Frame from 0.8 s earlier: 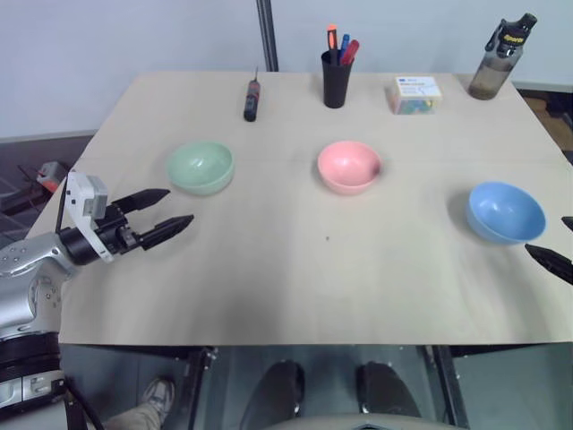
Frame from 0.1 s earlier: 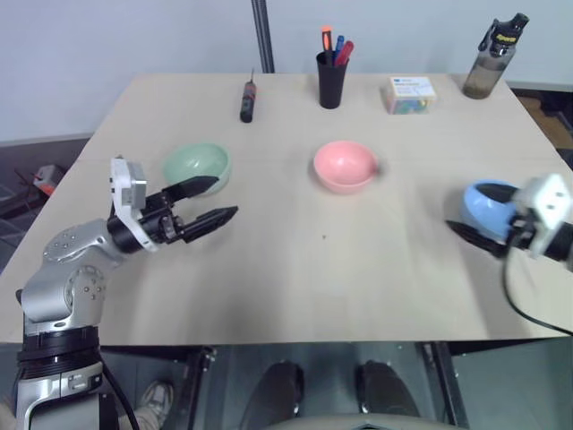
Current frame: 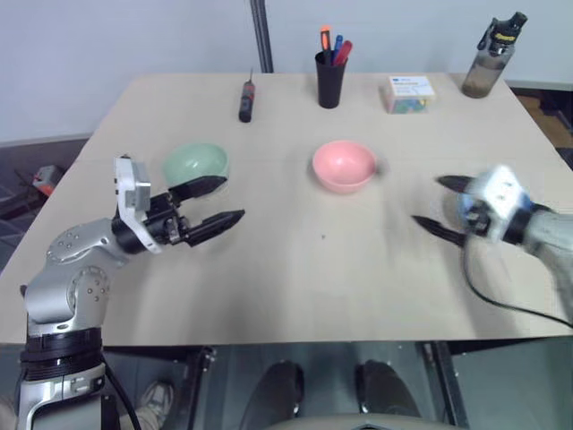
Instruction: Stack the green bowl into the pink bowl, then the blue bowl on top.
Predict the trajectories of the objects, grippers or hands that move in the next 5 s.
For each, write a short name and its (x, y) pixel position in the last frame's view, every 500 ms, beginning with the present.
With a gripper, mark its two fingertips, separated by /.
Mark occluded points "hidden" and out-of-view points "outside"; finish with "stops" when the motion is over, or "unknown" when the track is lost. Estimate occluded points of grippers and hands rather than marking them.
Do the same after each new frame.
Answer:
pink bowl: (346, 167) (345, 161) (344, 156) (349, 206) (352, 222) stops
green bowl: (195, 168) (195, 168) (195, 168) (195, 168) (195, 168) (194, 166) (215, 158) (307, 171) (359, 189) (359, 203) (359, 218)
left gripper: (227, 179)/(245, 211) (214, 191)/(236, 224) (201, 202)/(227, 236) (205, 191)/(234, 223) (192, 181)/(218, 207) (195, 175)/(213, 195) (225, 172)/(239, 187) (304, 193)/(313, 208) (337, 202)/(342, 223) (315, 188)/(318, 223) (292, 175)/(295, 222)
right gripper: (436, 179)/(411, 216) (385, 180)/(371, 202) (335, 180)/(330, 187) (345, 233)/(347, 254) (351, 203)/(341, 245) (364, 169)/(340, 216) (387, 166)/(357, 209) (461, 210)/(421, 245) (509, 241)/(466, 271) (500, 226)/(466, 252) (492, 211)/(466, 233)

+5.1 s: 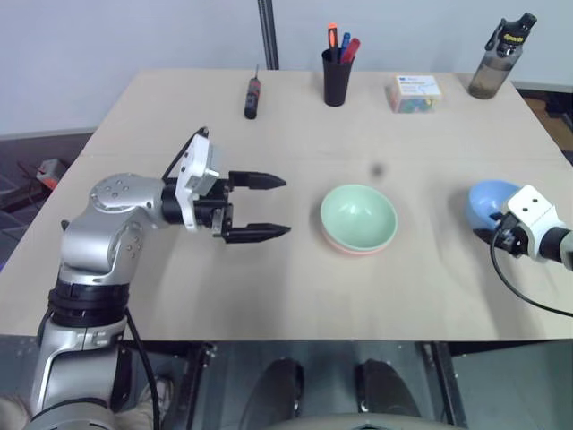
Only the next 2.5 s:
blue bowl: (501, 210) (465, 186) (381, 198) (364, 215) stops
left gripper: (287, 183)/(292, 228) (269, 188)/(281, 230) (261, 185)/(277, 226) (262, 188)/(278, 228) stops
right gripper: (489, 216)/(473, 230) (449, 203)/(433, 211) (369, 215)/(363, 236) (375, 188)/(358, 236) (389, 186)/(368, 224) (403, 184)/(378, 212)

